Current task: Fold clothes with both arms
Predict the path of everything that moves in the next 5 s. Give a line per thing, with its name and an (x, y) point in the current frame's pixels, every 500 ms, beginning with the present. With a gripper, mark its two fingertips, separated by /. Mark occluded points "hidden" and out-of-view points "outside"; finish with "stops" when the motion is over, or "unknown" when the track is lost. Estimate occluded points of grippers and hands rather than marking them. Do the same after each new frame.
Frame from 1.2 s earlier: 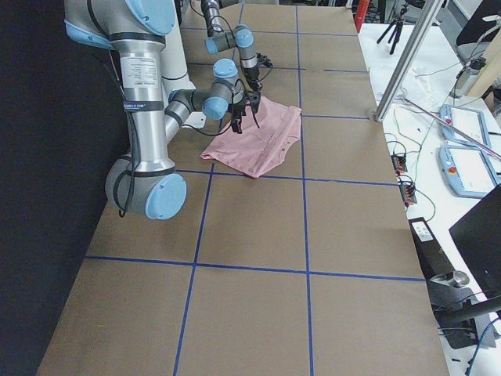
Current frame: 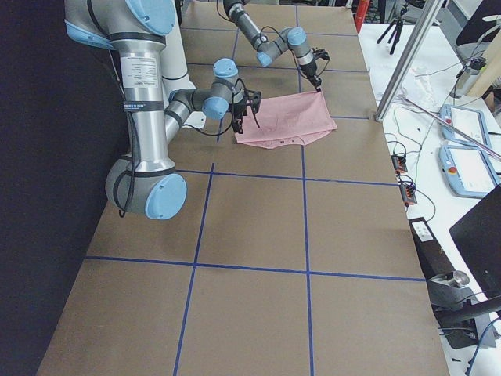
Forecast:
robot's left gripper: (318, 92)/(318, 92) (334, 95)/(334, 96) (335, 94)/(336, 96) (319, 83)/(323, 89) (282, 77)/(289, 82) (248, 87)/(257, 94) (243, 91)/(251, 98) (242, 93)/(251, 100) (244, 95)/(249, 100) stops

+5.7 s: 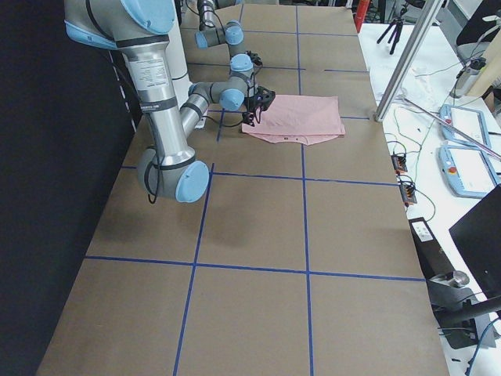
pink shirt: (294, 118) (294, 118) (294, 118) (294, 118) (294, 118) (295, 118) (295, 118) (289, 116) (283, 114) stops
robot's left gripper: (246, 95)/(246, 96) (246, 95)/(246, 96) (246, 94)/(246, 94) (246, 94)/(246, 94) (246, 94)/(246, 94) (246, 94)/(246, 94) (245, 94)/(246, 94) (244, 92)/(245, 92) (230, 87)/(230, 87) (223, 81)/(224, 81) (250, 79)/(250, 79)
robot's right gripper: (262, 112)/(253, 126) (258, 119)/(248, 132) (254, 126)/(245, 137) (253, 126)/(244, 137) (252, 128)/(246, 136) (251, 129)/(249, 131) (251, 129)/(250, 130) (251, 124)/(250, 125) (243, 121)/(242, 122) (234, 113)/(234, 114) (262, 109)/(261, 110)

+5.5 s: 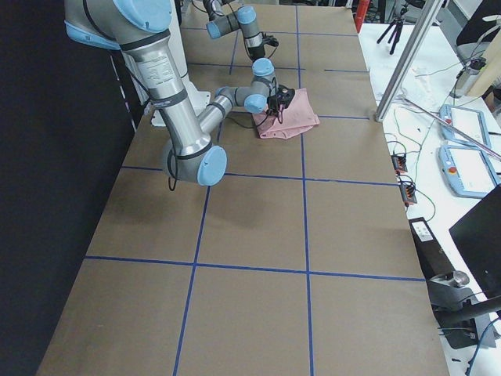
robot's left gripper: (266, 82)/(266, 82) (302, 82)/(304, 83) (315, 73)/(322, 77) (321, 56)/(325, 61) (324, 16)/(324, 24) outside outside outside outside outside outside/(274, 0)
robot's right gripper: (279, 113)/(278, 114) (310, 110)/(309, 112) (337, 112)/(330, 124) (356, 116)/(350, 131) (367, 159)/(372, 176) (338, 211)/(347, 238) (298, 224)/(302, 255) (277, 242)/(280, 271) (275, 238)/(277, 266) (274, 236)/(276, 264) (273, 240)/(275, 268)

